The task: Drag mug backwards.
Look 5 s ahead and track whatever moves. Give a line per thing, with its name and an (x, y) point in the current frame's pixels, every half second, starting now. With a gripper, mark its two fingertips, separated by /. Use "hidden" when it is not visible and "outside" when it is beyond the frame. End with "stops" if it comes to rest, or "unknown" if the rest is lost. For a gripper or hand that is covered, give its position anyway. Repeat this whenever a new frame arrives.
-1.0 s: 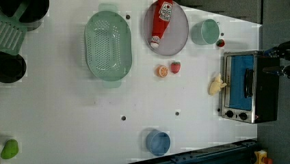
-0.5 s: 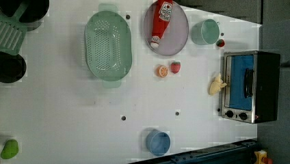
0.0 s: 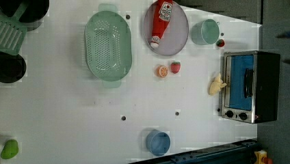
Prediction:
green mug: (205, 32) (205, 32) (205, 32) (205, 32) (205, 36) (204, 47) (203, 60) (201, 72) (200, 83) (200, 92) (200, 92)
black robot gripper: (282, 16)/(276, 36) (225, 34)/(227, 53) (208, 40)/(209, 55) (206, 40)/(204, 51) (204, 45)/(200, 52) (203, 57)/(200, 63) (202, 70)/(201, 75) (201, 82)/(200, 88) (199, 93)/(199, 99) (199, 102)/(198, 108) (198, 101)/(198, 111)

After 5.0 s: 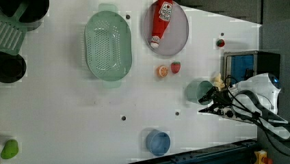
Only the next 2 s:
black robot gripper: (198, 101)/(198, 111) (205, 95)/(211, 115) (234, 88)/(240, 109) (262, 80)/(270, 104) (277, 76)/(285, 101)

